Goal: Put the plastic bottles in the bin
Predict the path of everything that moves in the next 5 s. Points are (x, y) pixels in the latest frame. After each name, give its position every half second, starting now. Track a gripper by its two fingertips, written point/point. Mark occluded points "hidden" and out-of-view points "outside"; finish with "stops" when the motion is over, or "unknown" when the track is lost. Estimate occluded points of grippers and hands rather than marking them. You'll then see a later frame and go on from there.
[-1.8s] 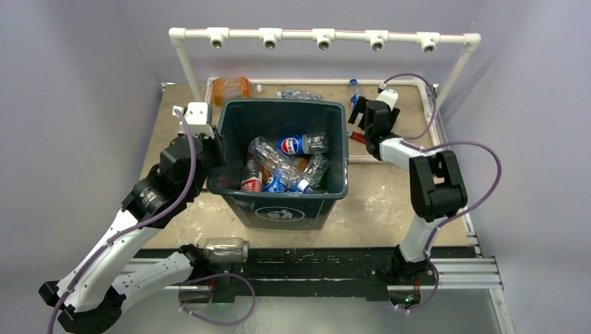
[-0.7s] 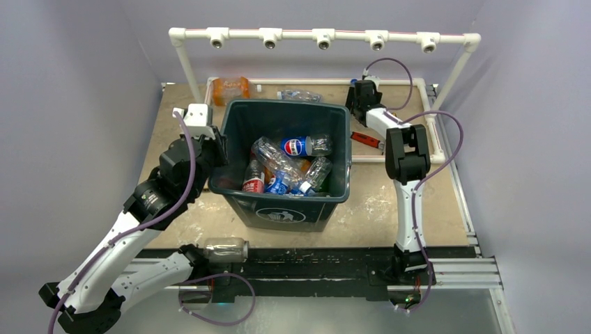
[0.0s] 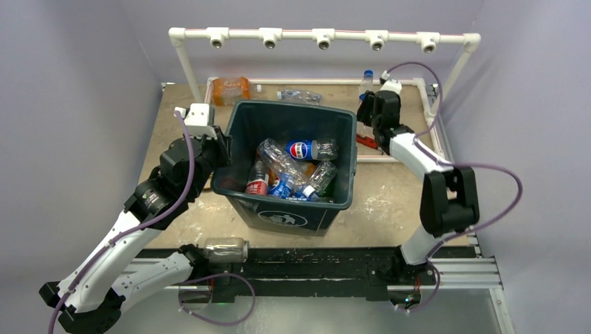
dark green bin: (285, 166) (285, 166) (315, 169) (339, 173) stops
Pepsi bottle with blue cap: (366, 95) (389, 105) (396, 109) (396, 116) (373, 146) (357, 151) (350, 148) (346, 143) (339, 137) (335, 147) (340, 178)
robot's left gripper: (229, 137)/(232, 137) (228, 137)/(231, 137) (254, 131)/(257, 131) (283, 132)/(286, 131) (241, 126)/(263, 130) (297, 98)/(303, 139) (324, 99)/(327, 136) (332, 98)/(334, 119) (328, 99)/(330, 108) (323, 85)/(328, 91) (304, 90)/(331, 102)
robot's right gripper: (360, 110)/(374, 114) (379, 121)/(394, 124) (397, 118)/(413, 116) (386, 131)/(400, 124) (365, 164)/(371, 145) (355, 170)/(358, 148) (350, 168)/(353, 148) (347, 166)/(350, 147) (355, 158)/(367, 126) (412, 149)/(433, 120) (410, 145)/(432, 121)

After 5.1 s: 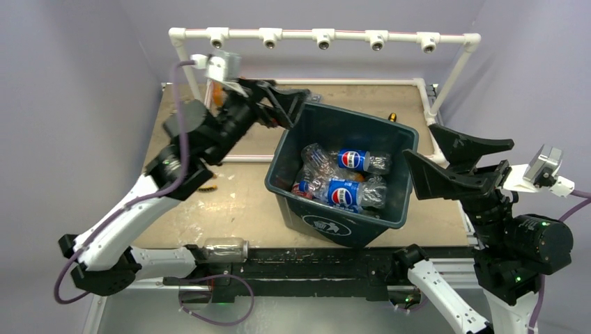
dark green bin: (342, 173) (342, 173) (342, 176) (346, 176) (353, 166) (373, 157) (378, 155) stops
Pepsi bottle with blue cap: (344, 192) (341, 194) (337, 197) (338, 196) (346, 185) (363, 175) stops
robot's left gripper: (277, 80)/(307, 89) (273, 127)/(301, 136) (292, 135)/(295, 136) (292, 137)/(295, 137) (299, 130)/(303, 129) (313, 125)/(324, 120) (257, 124)/(280, 109) (186, 144)/(208, 127) (156, 153)/(179, 132) (114, 163)/(131, 136) (115, 167)/(135, 142)
robot's right gripper: (410, 144)/(433, 122) (407, 142)/(430, 123) (406, 143)/(428, 125) (409, 143)/(428, 124) (410, 143)/(426, 123) (407, 145)/(422, 124) (380, 143)/(391, 118) (339, 114)/(347, 96) (249, 172)/(265, 149) (217, 211)/(239, 188) (214, 226)/(235, 202)

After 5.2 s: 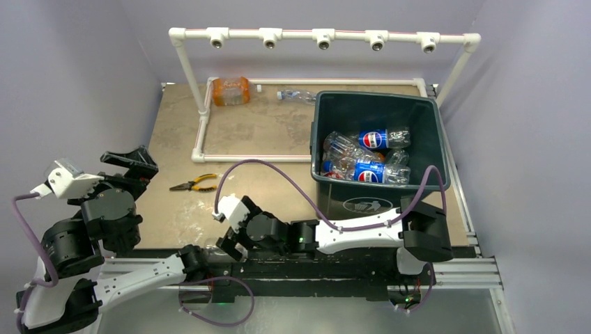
clear jar with silver lid: (226, 250) (226, 250) (223, 251) (218, 221) (238, 182) (285, 146) (297, 142) (299, 143) (330, 140) (369, 135) (347, 140)
robot's left gripper: (121, 169)/(142, 145) (134, 172)/(158, 150) (142, 173)/(165, 152) (139, 169)/(161, 147) (127, 145)/(138, 125) (248, 121)/(263, 139) (291, 128)/(300, 154) (296, 126)/(303, 143) (309, 90)/(321, 109) (370, 118)/(383, 135) (355, 107)/(378, 130)
robot's right gripper: (222, 241)/(238, 214) (231, 258)/(239, 231) (236, 258)/(243, 237) (231, 245)/(239, 222) (235, 198)/(253, 174) (288, 169)/(308, 149) (293, 167)/(313, 147) (293, 173)/(316, 147) (394, 152)/(407, 128) (406, 155)/(417, 130) (400, 156)/(413, 130)

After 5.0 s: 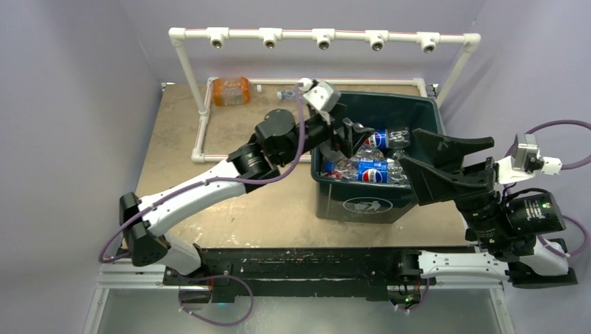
clear jar with silver lid: (345, 140) (338, 140) (332, 140) stops
small clear bottle with white cap: (300, 96) (300, 96) (300, 96) (300, 96) (300, 96) (300, 96) (298, 95) (290, 102) (276, 112) (255, 112) (241, 139)
robot's left gripper: (347, 106)/(372, 127) (238, 114)/(261, 105) (263, 126)/(274, 110) (288, 105)/(294, 87) (303, 105)/(308, 87) (305, 99)/(306, 87) (302, 95)/(302, 90) (297, 102)/(297, 98) (283, 111)/(283, 106) (260, 112)/(261, 109) (252, 152)/(257, 154)
robot's right gripper: (397, 156)/(410, 131) (351, 159)/(374, 134) (358, 154)/(383, 129) (344, 154)/(373, 132) (363, 152)/(391, 132) (361, 154)/(389, 134) (359, 154)/(389, 135) (355, 156)/(385, 137) (359, 155)/(387, 135) (337, 153)/(364, 132) (331, 164)/(353, 140)

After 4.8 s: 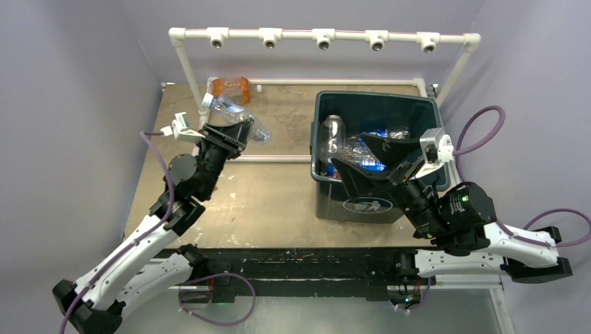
small clear bottle with white cap: (237, 118) (246, 161) (259, 189) (262, 192) (260, 191) (259, 192) (258, 192) (275, 176) (350, 116) (388, 124) (366, 144)
robot's left gripper: (247, 122)/(250, 119) (253, 165)/(257, 170) (261, 193)/(264, 201) (266, 198)/(267, 206) (264, 197)/(266, 205) (264, 197)/(266, 206) (263, 198)/(265, 207) (255, 180)/(264, 211) (225, 157)/(247, 174) (213, 163)/(238, 158) (205, 165)/(228, 150)
robot's right gripper: (331, 157)/(357, 135) (323, 177)/(341, 149) (282, 200)/(300, 165) (256, 198)/(275, 164) (245, 196)/(261, 171) (246, 195)/(263, 170) (245, 185)/(255, 171) (248, 183)/(259, 170) (352, 95)/(369, 90) (388, 97)/(405, 98) (355, 119)/(381, 119)

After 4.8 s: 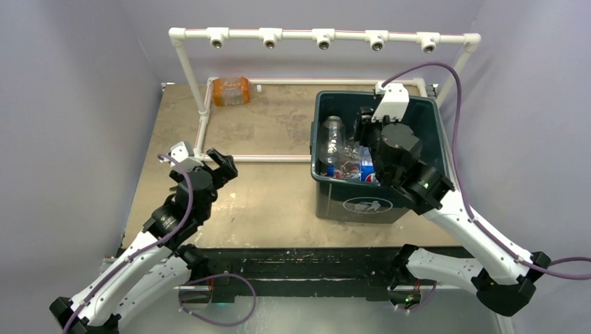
small clear bottle with white cap: (368, 140) (364, 149) (361, 156) stops
orange-labelled plastic bottle: (235, 91) (235, 91) (235, 91) (235, 91) (235, 91) (235, 91) (235, 90) (237, 98) (240, 112) (236, 113) (233, 114)
robot's left gripper: (206, 168)/(229, 156) (211, 157)/(233, 142) (221, 142)/(238, 124) (239, 133)/(247, 114) (241, 116)/(244, 98) (241, 105)/(244, 87) (236, 100)/(237, 90) (237, 106)/(237, 97) (247, 126)/(248, 118) (231, 136)/(233, 128) (225, 132)/(232, 128)
robot's right gripper: (361, 113)/(376, 113) (354, 123)/(387, 119) (362, 127)/(390, 115) (372, 140)/(397, 125) (382, 144)/(406, 130) (379, 144)/(406, 131) (374, 143)/(402, 131) (377, 143)/(405, 132) (380, 145)/(406, 133) (371, 148)/(395, 133) (339, 149)/(359, 130)

